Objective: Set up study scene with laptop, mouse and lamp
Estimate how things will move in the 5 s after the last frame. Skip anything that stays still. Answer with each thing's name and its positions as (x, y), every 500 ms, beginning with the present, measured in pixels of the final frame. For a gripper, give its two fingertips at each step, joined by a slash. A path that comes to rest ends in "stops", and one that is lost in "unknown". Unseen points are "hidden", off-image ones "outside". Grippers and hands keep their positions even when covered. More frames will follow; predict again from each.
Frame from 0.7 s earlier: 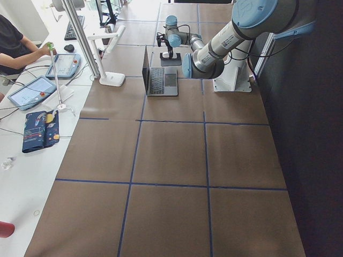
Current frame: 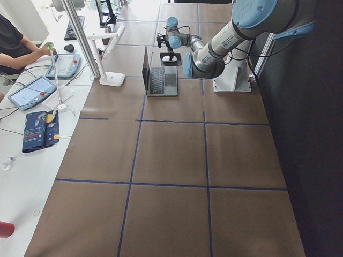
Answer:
robot's left gripper: (171, 60)/(169, 51) (168, 58)/(166, 49) (170, 66)/(168, 56) (171, 85)/(172, 74) (161, 116)/(165, 103) (152, 161)/(156, 144) (158, 191)/(161, 172) (163, 198)/(165, 178) (161, 194)/(163, 174) stops
robot's right gripper: (170, 3)/outside (169, 3)/outside (169, 3)/outside (169, 3)/outside (173, 5)/(172, 0) (176, 4)/outside stops

